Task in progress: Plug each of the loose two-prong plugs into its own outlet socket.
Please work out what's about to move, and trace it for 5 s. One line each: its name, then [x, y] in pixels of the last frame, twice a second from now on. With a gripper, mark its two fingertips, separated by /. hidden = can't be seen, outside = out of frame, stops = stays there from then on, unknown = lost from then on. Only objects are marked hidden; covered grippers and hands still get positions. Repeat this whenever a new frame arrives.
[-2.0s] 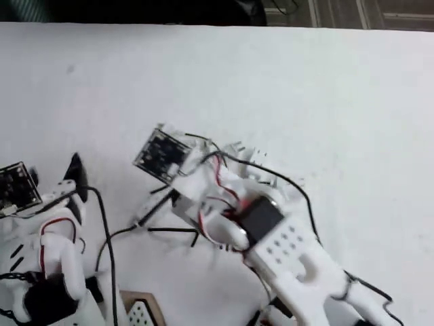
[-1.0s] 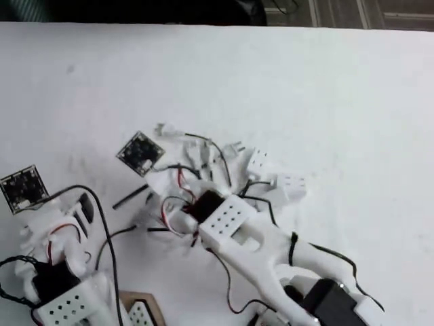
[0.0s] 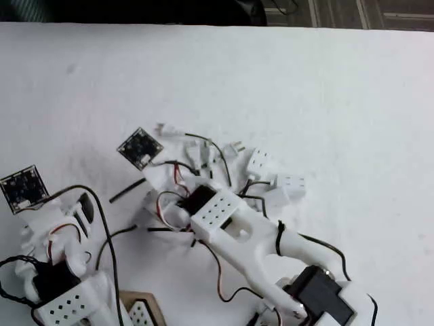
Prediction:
white socket with thin cord: [149, 210] [150, 211] [151, 211] [152, 213] [160, 176] [194, 115] [218, 101] [221, 109] stops
white plug with thick cord: [155, 197] hidden hidden hidden hidden hidden [231, 101] hidden hidden [231, 101] [231, 101]
left gripper: [79, 200]/[60, 204] [79, 200]/[60, 204] [79, 200]/[60, 204] [79, 200]/[60, 204] [79, 201]/[60, 205] [79, 201]/[60, 205] [79, 201]/[60, 205] [81, 202]/[62, 206] [81, 202]/[62, 206] [84, 202]/[65, 205] [94, 200]/[74, 201]
right gripper: [153, 204]/[163, 193] [154, 205]/[164, 194] [155, 205]/[165, 195] [157, 207]/[166, 197] [165, 168]/[175, 159] [201, 108]/[213, 101] [224, 91]/[237, 87] [222, 96]/[244, 92] [226, 111]/[252, 102] [237, 147]/[259, 134] [248, 188]/[266, 171]

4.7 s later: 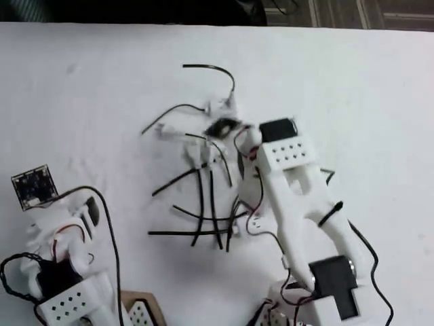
white socket with straight cord: [251, 223] [251, 223] [251, 223] [251, 223] [251, 223] [251, 223] [250, 223] [237, 213] [210, 208] [161, 210] [171, 206]
left gripper: [85, 202]/[66, 205] [100, 199]/[78, 198] [111, 184]/[82, 182] [141, 184]/[115, 173] [198, 195]/[182, 174] [244, 228]/[235, 205] [245, 235]/[239, 215] [237, 222]/[229, 205] [216, 215]/[207, 200] [178, 215]/[164, 201] [173, 237]/[153, 192]
right gripper: [242, 166]/[261, 151] [252, 203]/[270, 185] [264, 212]/[284, 196] [298, 204]/[322, 197] [336, 202]/[360, 204] [348, 206]/[372, 210] [348, 206]/[372, 210] [348, 206]/[372, 210] [348, 206]/[371, 210] [347, 206]/[371, 211] [338, 205]/[362, 208]

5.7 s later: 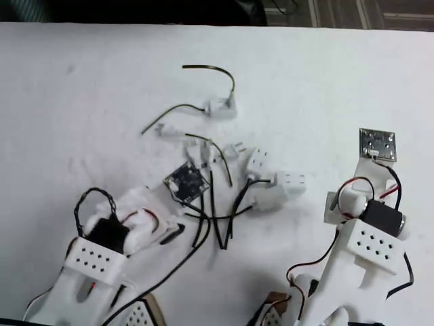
white socket with straight cord: [172, 206] [172, 211] [170, 214] [170, 214] [167, 214] [161, 216] [156, 215] [151, 209] stops
left gripper: [184, 226]/[162, 193] [181, 221]/[166, 201] [178, 223]/[164, 204] [178, 223]/[164, 204] [175, 224]/[161, 205] [164, 228]/[152, 206] [157, 216]/[149, 189] [148, 206]/[142, 184] [141, 214]/[136, 195] [132, 220]/[126, 203] [123, 223]/[117, 209]
right gripper: [334, 204]/[358, 206] [334, 204]/[358, 206] [334, 206]/[357, 208] [334, 206]/[357, 207] [334, 206]/[357, 207] [334, 206]/[357, 207] [334, 206]/[357, 207] [333, 207]/[356, 208] [311, 206]/[334, 202] [268, 188]/[288, 178] [226, 168]/[244, 154]

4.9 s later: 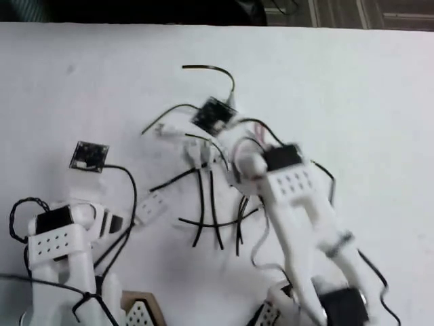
white plug with thin cord: [170, 131] [170, 130] [181, 125] [206, 115] [220, 112] stops
white plug with thick cord: [208, 153] [208, 152] [220, 150] [260, 145] [308, 160] [328, 200] [323, 225] [323, 225] [322, 225] [319, 226] [316, 222]
right gripper: [230, 170]/[248, 155] [210, 160]/[228, 149] [212, 150]/[227, 144] [253, 145]/[264, 142] [299, 162]/[310, 165] [322, 187]/[340, 193] [324, 185]/[353, 193] [326, 204]/[340, 189] [321, 226]/[323, 205] [315, 233]/[316, 218] [311, 226]/[314, 216]

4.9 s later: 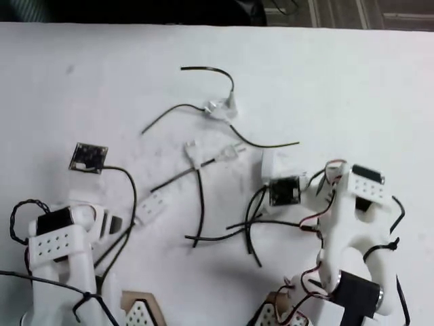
white plug with thick cord: [317, 228] [314, 208] [308, 201] [302, 199] [301, 200] [300, 202] [300, 204] [301, 205] [302, 206] [295, 214] [294, 208]
white socket with curved cord: [279, 203] [279, 203] [278, 203] [277, 202] [277, 202] [277, 202] [277, 202] [277, 202] [277, 202] [270, 206] [265, 209]
right gripper: [312, 232]/[313, 221] [307, 209]/[314, 202] [301, 201]/[310, 195] [295, 199]/[304, 193] [294, 200]/[303, 194] [294, 201]/[303, 196] [294, 202]/[304, 198] [295, 203]/[305, 199] [296, 204]/[306, 200] [289, 213]/[299, 208] [287, 208]/[296, 202]

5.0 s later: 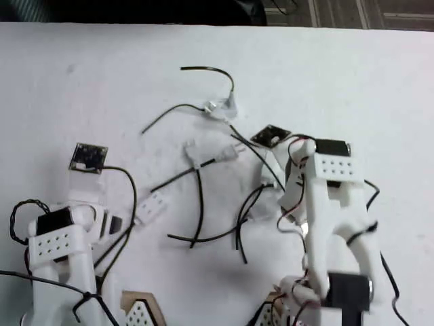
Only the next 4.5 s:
white plug with thick cord: [294, 207] hidden [227, 195] [186, 198] [159, 197] [154, 195] [156, 193] [157, 190] [156, 189] [161, 194]
left gripper: [122, 223]/[117, 210] [122, 223]/[117, 210] [116, 222]/[111, 209] [113, 222]/[108, 209] [110, 223]/[104, 209] stops
right gripper: [287, 207]/[296, 201] [271, 193]/[280, 186] [227, 193]/[239, 189] [174, 192]/[190, 184] [148, 196]/[161, 188] [143, 193]/[157, 186] [145, 189]/[159, 183] [145, 185]/[160, 180] [145, 185]/[159, 180] [149, 190]/[163, 184]

